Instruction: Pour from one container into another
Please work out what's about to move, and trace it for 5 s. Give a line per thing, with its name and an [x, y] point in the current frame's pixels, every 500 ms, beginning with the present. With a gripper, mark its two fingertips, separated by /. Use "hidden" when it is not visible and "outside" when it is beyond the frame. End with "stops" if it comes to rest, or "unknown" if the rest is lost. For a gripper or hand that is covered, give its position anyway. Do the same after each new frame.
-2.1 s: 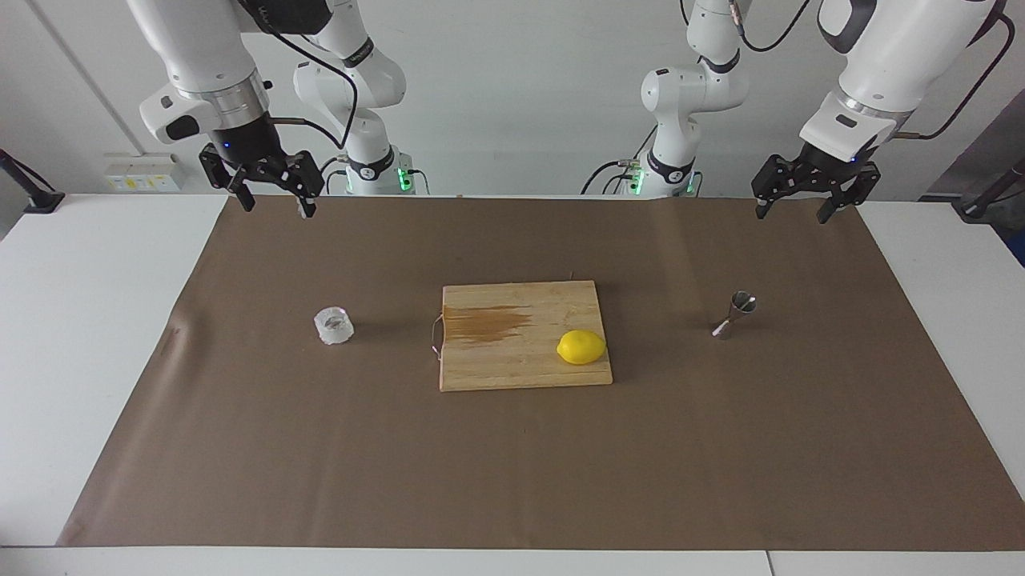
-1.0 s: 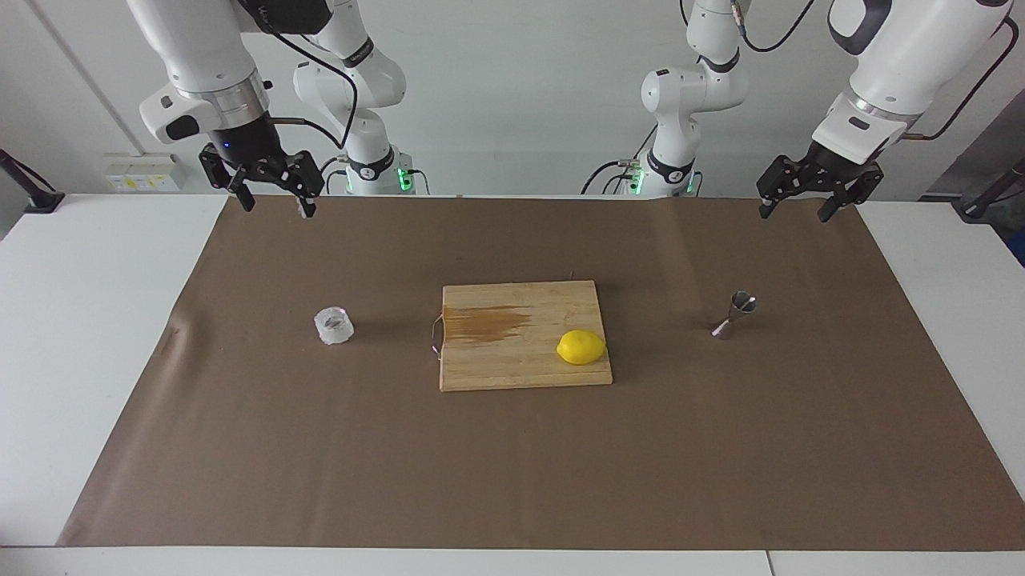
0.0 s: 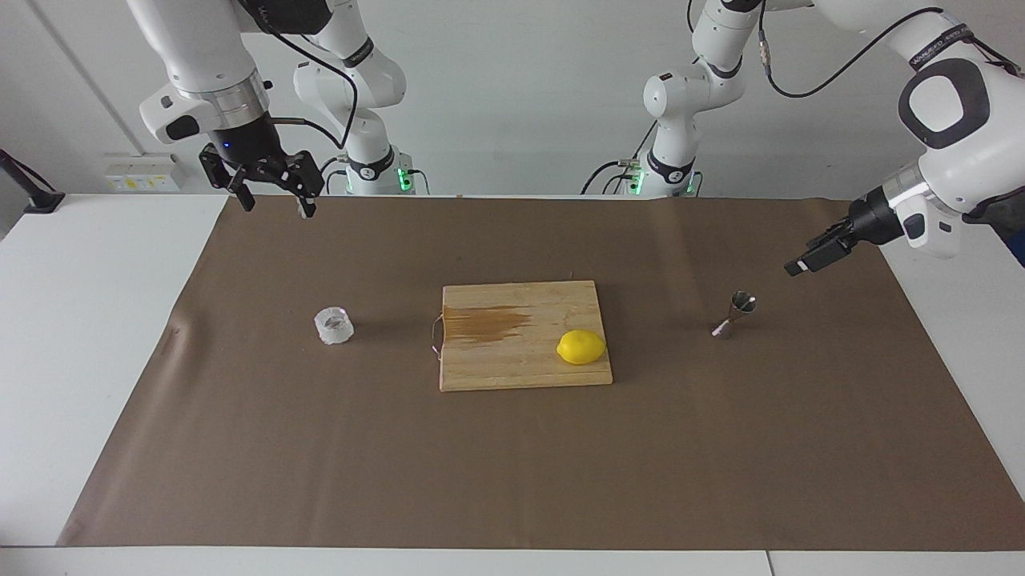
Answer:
robot's left gripper: [792, 269]/[813, 248] [804, 286]/[796, 252] [810, 289]/[783, 252] [802, 293]/[765, 259] [779, 304]/[741, 274] [774, 310]/[735, 282] [767, 313]/[726, 287] stops

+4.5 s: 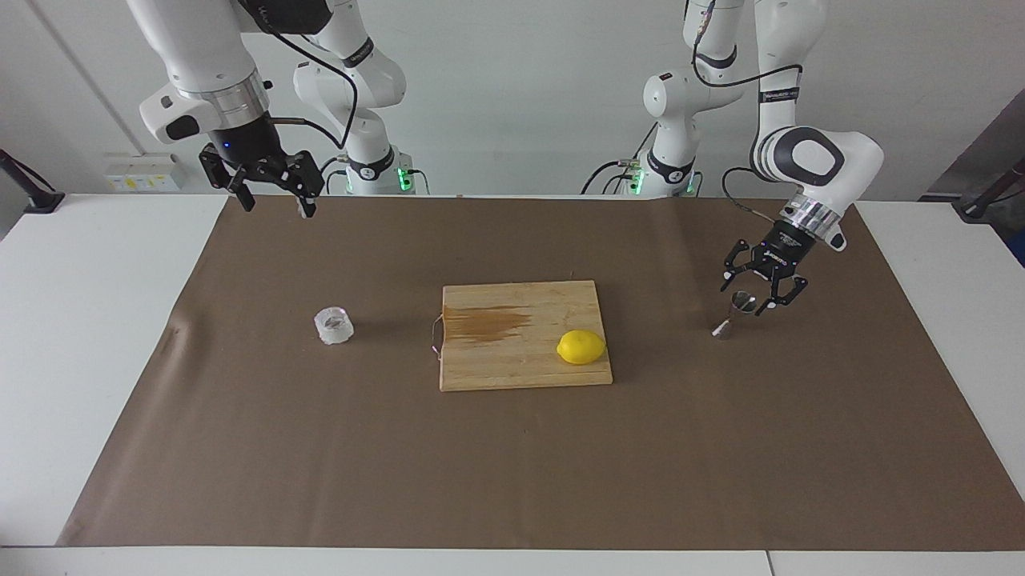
metal jigger: [733, 315] [733, 315] [733, 315] [733, 316] [736, 318] [722, 317] [647, 315] [560, 311] [518, 310] [496, 312] [493, 314]
robot's left gripper: [760, 315]/[727, 294] [760, 316]/[727, 294] [755, 316]/[726, 297] [751, 315]/[729, 301] [755, 316]/[733, 301] [754, 313]/[731, 295] [670, 313]/[650, 292] [572, 308]/[551, 290] [521, 305]/[502, 288] [503, 311]/[485, 294] [505, 315]/[483, 295]

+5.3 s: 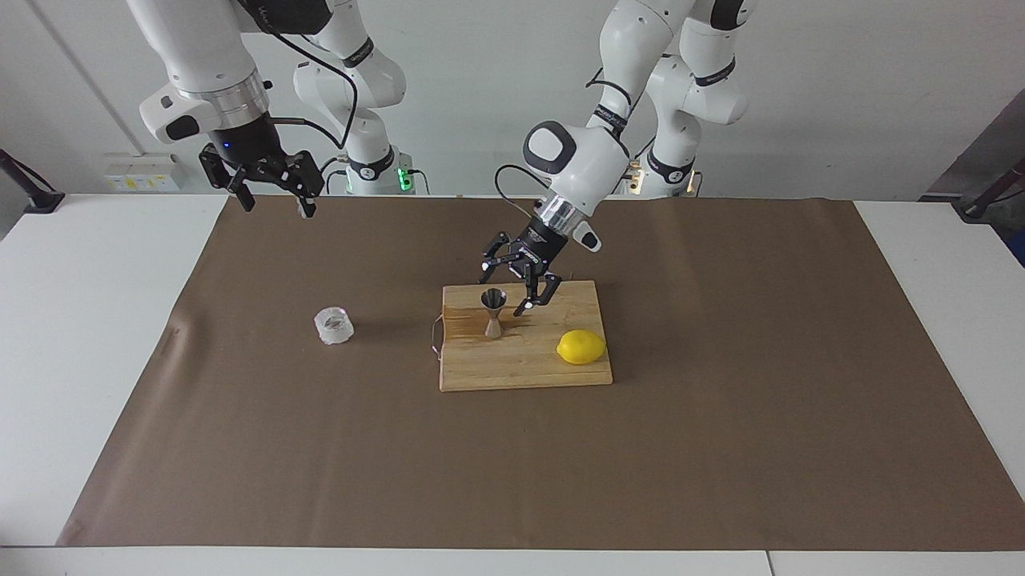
robot's left gripper: [516, 316]/[483, 286] [538, 307]/[501, 274] [599, 310]/[568, 272] [649, 314]/[625, 280] [659, 312]/[650, 286] [705, 311]/[705, 290] [698, 298]/[730, 284] [740, 269]/[789, 268] [767, 232]/[822, 234] [765, 213]/[820, 215] [767, 216]/[823, 219]
robot's right gripper: [253, 207]/[310, 212] [248, 207]/[305, 213] [254, 208]/[312, 212] [278, 236]/[335, 226] [274, 272]/[318, 243] [294, 325]/[313, 287] [299, 335]/[308, 297] [311, 344]/[315, 307] [335, 350]/[336, 315] stops

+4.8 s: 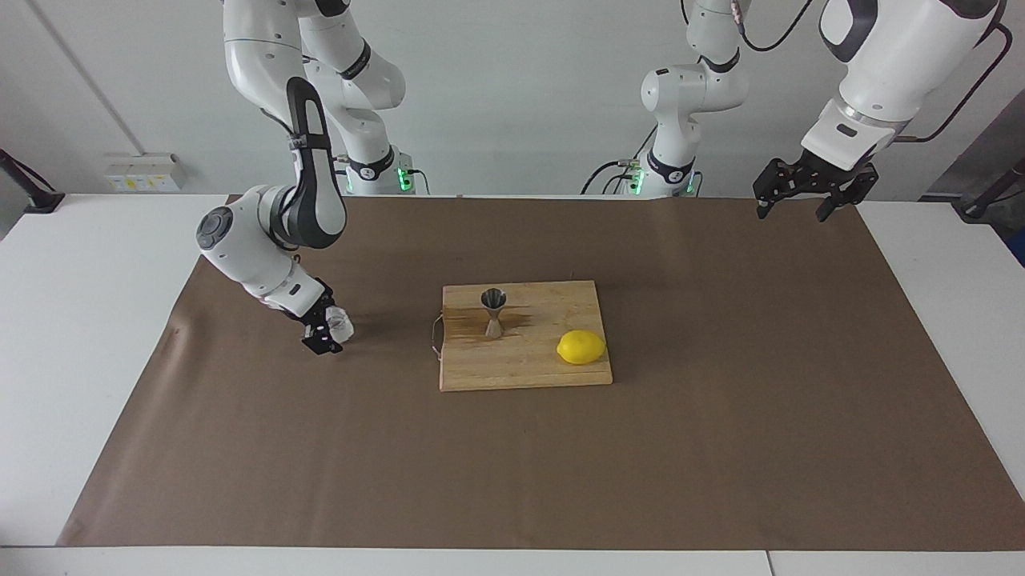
small clear cup: [333, 325] [334, 326] [342, 322] [366, 308] [393, 291] [424, 283] [455, 276] [463, 279] stops
robot's right gripper: [339, 350]/[339, 317] [341, 345]/[341, 326] [341, 345]/[342, 326] [366, 330]/[369, 310] [391, 313]/[394, 292] [425, 299]/[428, 279] [454, 294]/[455, 274] [459, 299]/[458, 279] [471, 308]/[467, 289] stops

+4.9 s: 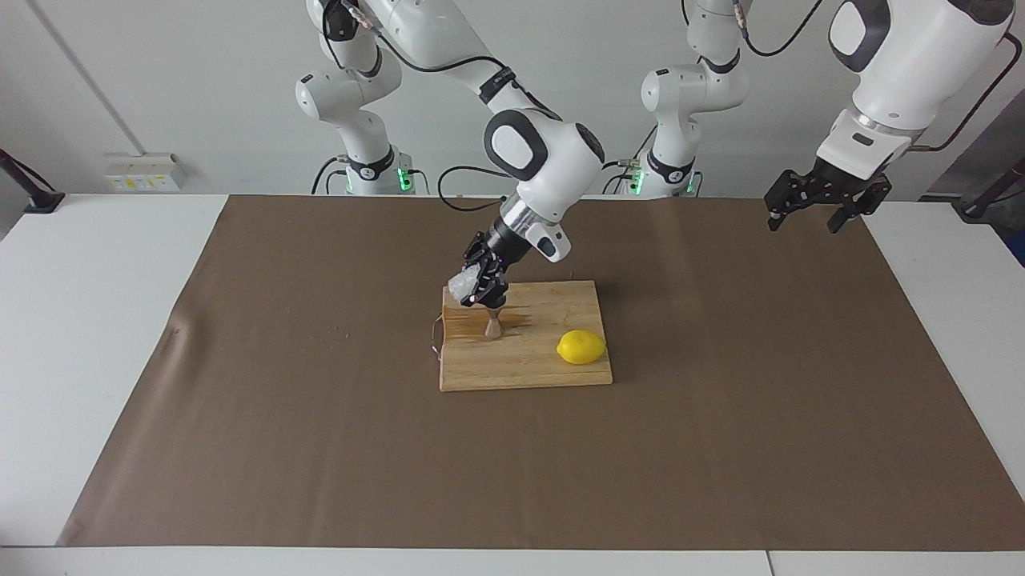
small clear cup: [466, 285] [465, 285] [463, 285] [460, 283] [456, 285] [452, 290] [440, 296] [417, 313] [368, 328] [329, 330] [324, 327]
robot's right gripper: [465, 306]/[460, 287] [464, 306]/[459, 288] [462, 307]/[457, 288] [460, 305]/[456, 287] [452, 303]/[451, 284] [450, 310]/[450, 291] [437, 315]/[439, 294] [416, 329]/[419, 306] [371, 349]/[374, 327] [329, 349]/[332, 328] [329, 346]/[333, 323]

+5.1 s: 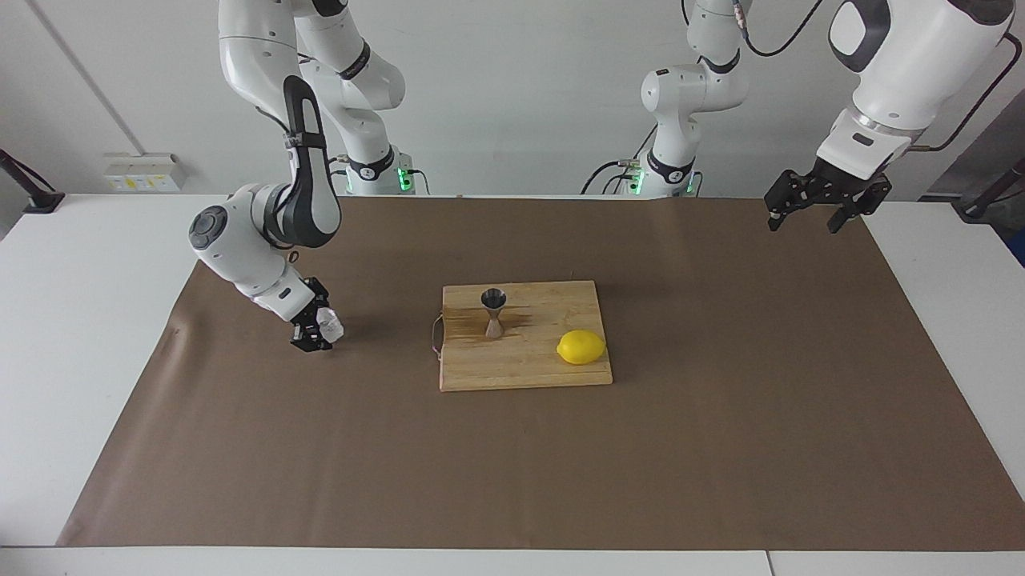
robot's right gripper: [329, 348]/[333, 319] [319, 344]/[329, 306] [276, 334]/[298, 294] [262, 306]/[307, 272] [249, 264]/[312, 252] [243, 237]/[301, 242] [250, 211]/[305, 221] [255, 210]/[311, 217] stops

